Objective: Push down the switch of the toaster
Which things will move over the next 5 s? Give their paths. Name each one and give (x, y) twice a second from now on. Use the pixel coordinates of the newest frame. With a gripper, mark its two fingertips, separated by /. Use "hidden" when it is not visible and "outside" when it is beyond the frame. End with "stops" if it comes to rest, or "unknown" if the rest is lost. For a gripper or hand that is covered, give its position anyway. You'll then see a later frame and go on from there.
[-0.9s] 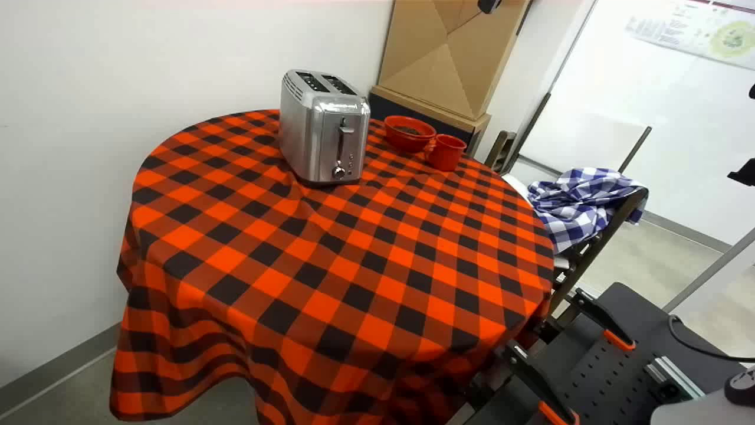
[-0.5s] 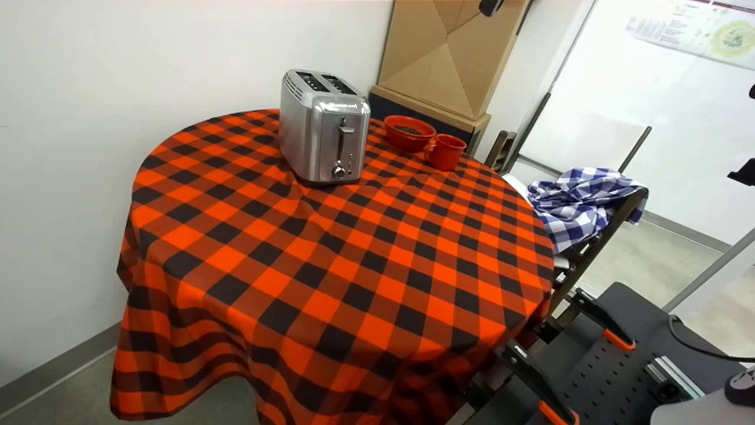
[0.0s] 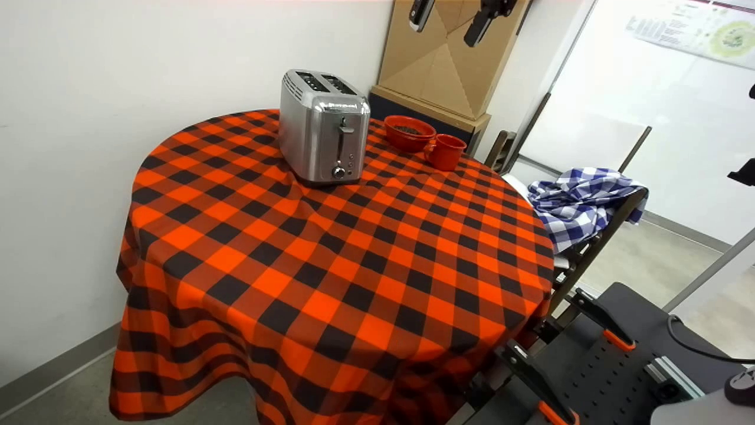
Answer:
silver toaster lever: (347, 130) (347, 130) (347, 130) (347, 130) (347, 130) (347, 130) (347, 130) (346, 135) (345, 144) (344, 152) (342, 160)
gripper: (465, 43)/(416, 29) (438, 96)/(416, 93) (413, 113)/(413, 113) (393, 110)/(393, 110) (367, 96)/(366, 96) (351, 104)/(350, 105) (341, 104)/(340, 104) (343, 130)/(343, 130) (347, 139)/(347, 139) (347, 151)/(346, 151) (346, 156)/(345, 156)

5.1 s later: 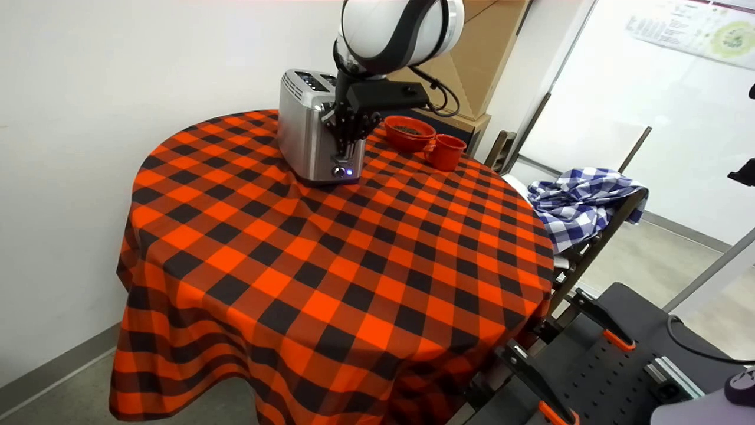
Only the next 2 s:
gripper: (346, 156)/(345, 156) (355, 144)/(335, 145) (355, 104)/(307, 96) (395, 92)/(330, 81) (481, 69)/(423, 66)

